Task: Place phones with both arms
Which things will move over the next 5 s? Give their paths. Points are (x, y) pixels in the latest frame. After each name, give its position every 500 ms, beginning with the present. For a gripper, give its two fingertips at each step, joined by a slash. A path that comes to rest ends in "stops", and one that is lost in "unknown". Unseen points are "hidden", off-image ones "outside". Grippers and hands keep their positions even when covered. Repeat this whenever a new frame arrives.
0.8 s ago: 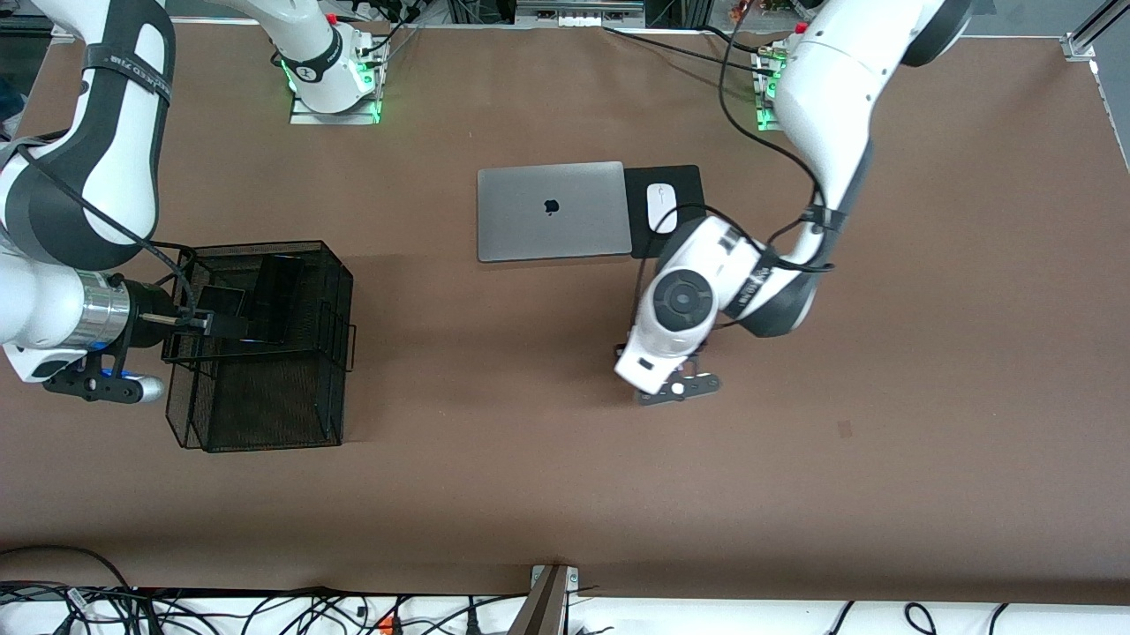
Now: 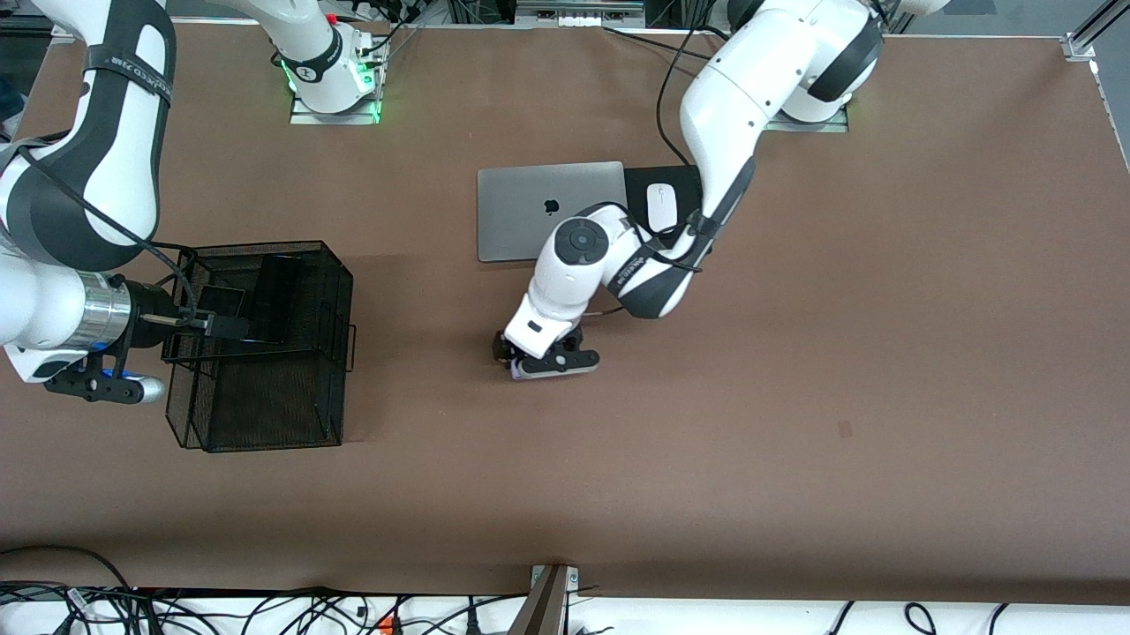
lilac flip phone: (526, 362) (513, 358) (500, 355) stops
robot's left gripper: (506, 362)/(546, 358) (481, 360)/(519, 357) (475, 360)/(513, 359) (467, 355)/(511, 354) (501, 359)/(548, 353) (602, 332)/(657, 330) (795, 331)/(860, 338) (963, 297)/(1042, 300) (952, 238)/(1033, 243) (912, 232)/(985, 238) (911, 237)/(984, 243)
robot's right gripper: (197, 321)/(251, 330) (197, 322)/(251, 330) (197, 322)/(251, 330) (197, 321)/(250, 330) (219, 321)/(274, 326) (342, 335)/(400, 330) (450, 348)/(501, 339) (463, 353)/(509, 342) stops

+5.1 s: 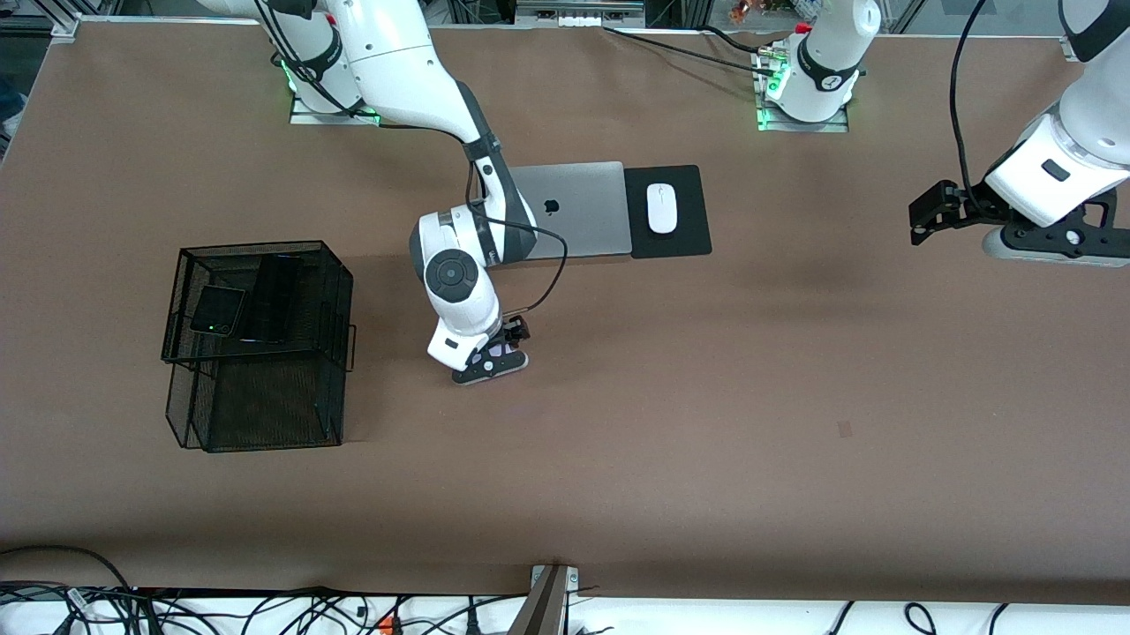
lilac flip phone: (493, 356) (459, 362) (343, 383) (238, 410) (252, 418) (257, 414) (263, 409) stops
robot's left gripper: (913, 239)/(986, 245) (923, 242)/(997, 247) (926, 241)/(1001, 247) (941, 238)/(1017, 243) (939, 239)/(1015, 241) (937, 238)/(1013, 240) (932, 230)/(1006, 232) stops
robot's right gripper: (470, 357)/(513, 344) (467, 362)/(506, 351) (312, 379)/(362, 373) (202, 400)/(251, 398) (238, 406)/(281, 406) (240, 402)/(283, 402) (238, 400)/(287, 401) (215, 386)/(264, 390) (168, 330)/(214, 342) (139, 281)/(192, 295) (92, 283)/(152, 291)

